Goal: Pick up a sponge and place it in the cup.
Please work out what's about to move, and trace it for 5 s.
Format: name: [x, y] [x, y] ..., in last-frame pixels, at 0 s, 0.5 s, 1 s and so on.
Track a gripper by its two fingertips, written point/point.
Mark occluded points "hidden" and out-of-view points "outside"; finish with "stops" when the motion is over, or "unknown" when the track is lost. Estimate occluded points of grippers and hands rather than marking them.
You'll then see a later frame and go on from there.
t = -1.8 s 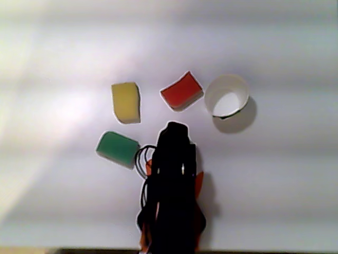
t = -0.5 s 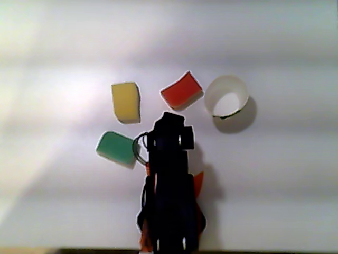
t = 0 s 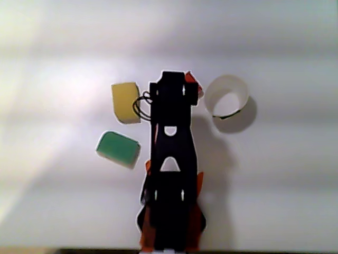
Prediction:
red sponge: [182, 92] [182, 92] [182, 92] [182, 92] [182, 92] [182, 92] hidden hidden [207, 69] [232, 84] [233, 78]
black robot gripper: [173, 93]/[173, 97] [175, 77]/[176, 88] [174, 70]/[183, 96] [172, 71]/[184, 99] [169, 74]/[183, 102] [169, 79]/[181, 101] [170, 77]/[176, 91] [178, 64]/[180, 79] [208, 62]/[206, 77] [233, 77]/[230, 92] [235, 70]/[231, 86]

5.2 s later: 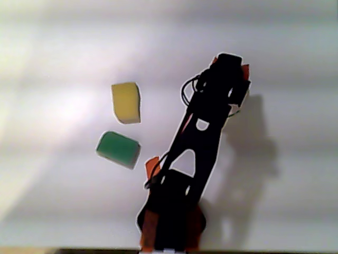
red sponge: [230, 72] hidden [226, 98] stops
black robot gripper: [232, 65]/[229, 80] [226, 61]/[220, 86] [216, 78]/[207, 100] [193, 98]/[186, 118] [178, 105]/[176, 130] [176, 114]/[174, 133] [176, 125]/[175, 134] [177, 130]/[176, 134] stops

